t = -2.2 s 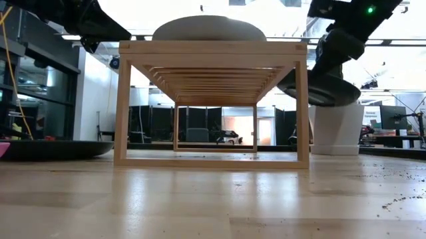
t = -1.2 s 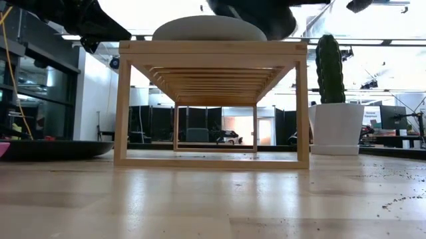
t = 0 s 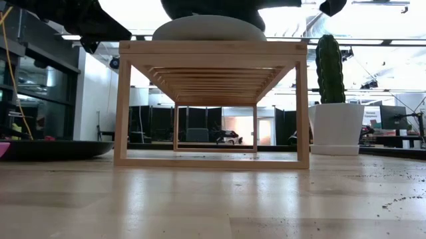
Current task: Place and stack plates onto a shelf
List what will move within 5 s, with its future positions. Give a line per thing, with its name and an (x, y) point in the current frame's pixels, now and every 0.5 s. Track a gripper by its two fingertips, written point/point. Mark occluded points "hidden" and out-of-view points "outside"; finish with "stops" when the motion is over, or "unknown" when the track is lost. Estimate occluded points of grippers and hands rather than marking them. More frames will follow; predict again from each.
dark round plate: (213, 11) (208, 11) (209, 11) (207, 33) stops
robot's left gripper: (130, 36)/(130, 36) (130, 36)/(130, 36) (130, 36)/(130, 36) (130, 36)/(130, 36) (129, 38)/(129, 38) (132, 32)/(132, 32) (133, 28)/(133, 28) (134, 25)/(134, 25) (134, 25)/(134, 25) (134, 30)/(134, 30) outside
robot's right gripper: (242, 8)/(242, 8) (241, 4)/(241, 4) (241, 5)/(241, 5) (242, 11)/(238, 7) outside (317, 42)/(313, 39) (319, 43)/(318, 43) outside/(302, 1) stops

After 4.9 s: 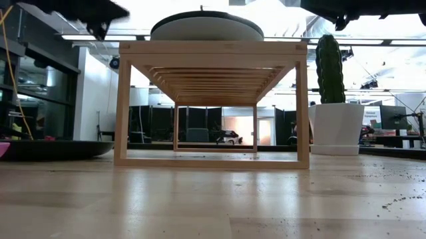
pink plate: (3, 149) (3, 149) (3, 149) (3, 149) (3, 149) (3, 149) hidden (17, 1) hidden hidden hidden
robot's left gripper: (127, 14)/(127, 14) outside (45, 31)/(3, 9) outside outside (1, 165)/outside (8, 158)/(5, 159) (100, 11)/(100, 11) outside (187, 20)/(187, 20) (195, 47)/(195, 47)
robot's right gripper: (301, 0)/(301, 4) (301, 2)/(301, 6) (301, 5)/(300, 10) (300, 10)/(300, 14) (300, 13)/(300, 16) (300, 13)/(300, 17) (300, 15)/(300, 19) (300, 18)/(300, 22) (300, 18)/(300, 22) (301, 21)/(300, 25) (301, 25)/(300, 29)

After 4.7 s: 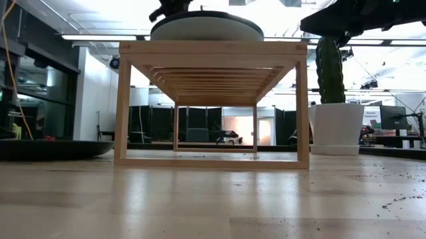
robot's left gripper: (190, 31)/(190, 31) (189, 52)/(189, 52) (189, 55)/(189, 55) (187, 60)/(187, 60) (185, 62)/(185, 61) (184, 62)/(188, 60) (188, 37)/(192, 33) (171, 24)/(171, 18) (164, 15)/(161, 7) stops
robot's right gripper: (301, 23)/(300, 27) (301, 27)/(300, 31) (302, 30)/(301, 35) (302, 32)/(301, 36) (302, 32)/(301, 37) (302, 32)/(301, 37) (302, 34)/(302, 38) (302, 34)/(302, 39) (302, 34)/(302, 39) (303, 10)/(301, 16) (374, 15)/(367, 26)

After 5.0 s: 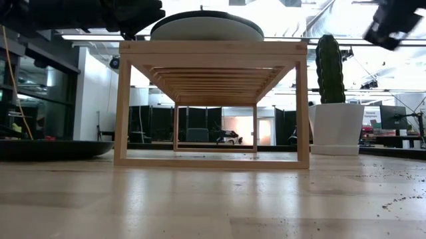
red plate: hidden hidden hidden hidden hidden hidden hidden hidden (218, 2) (199, 10) (202, 19)
robot's left gripper: (164, 12)/(161, 5) (164, 15)/(161, 8) (164, 14)/(161, 8) (164, 14)/(161, 8) (164, 14)/(161, 8) (164, 14)/(161, 8) (164, 16)/(161, 9) outside outside outside outside
robot's right gripper: (381, 20)/(374, 31) outside outside outside outside outside outside outside (228, 3)/(228, 3) (230, 31)/(230, 31) (234, 41)/(234, 41)

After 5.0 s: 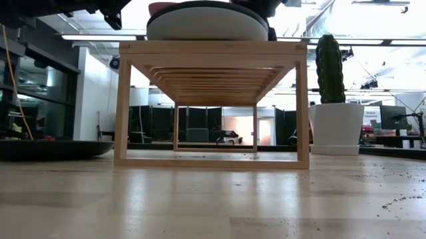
robot's left gripper: outside outside (144, 1)/outside (144, 5)/outside (144, 4)/outside (146, 13)/(143, 5) (146, 29)/(145, 23) (127, 87)/(131, 84) (104, 135)/(109, 134) (113, 127)/(116, 127) (112, 122)/(110, 123)
robot's right gripper: (234, 41)/(234, 41) (232, 32)/(235, 40) (244, 16)/(246, 28) (297, 30)/(296, 38) (305, 27)/(304, 37) (281, 25)/(281, 34) (280, 28)/(280, 38) (281, 29)/(281, 40) stops

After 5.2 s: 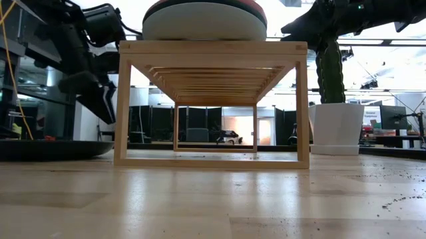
black plate: (48, 150) (48, 150) (48, 150) (48, 150) (49, 140) (50, 147) (54, 142) (88, 112) (122, 72) hidden hidden
robot's left gripper: (113, 121)/(110, 123) (113, 121)/(109, 123) (107, 138)/(102, 140) (104, 136)/(96, 138) (102, 145)/(93, 148) (100, 146)/(93, 148) (94, 133)/(94, 133) (111, 90)/(111, 90) (115, 43)/(115, 43) (138, 3)/(138, 3) (190, 10)/(190, 10)

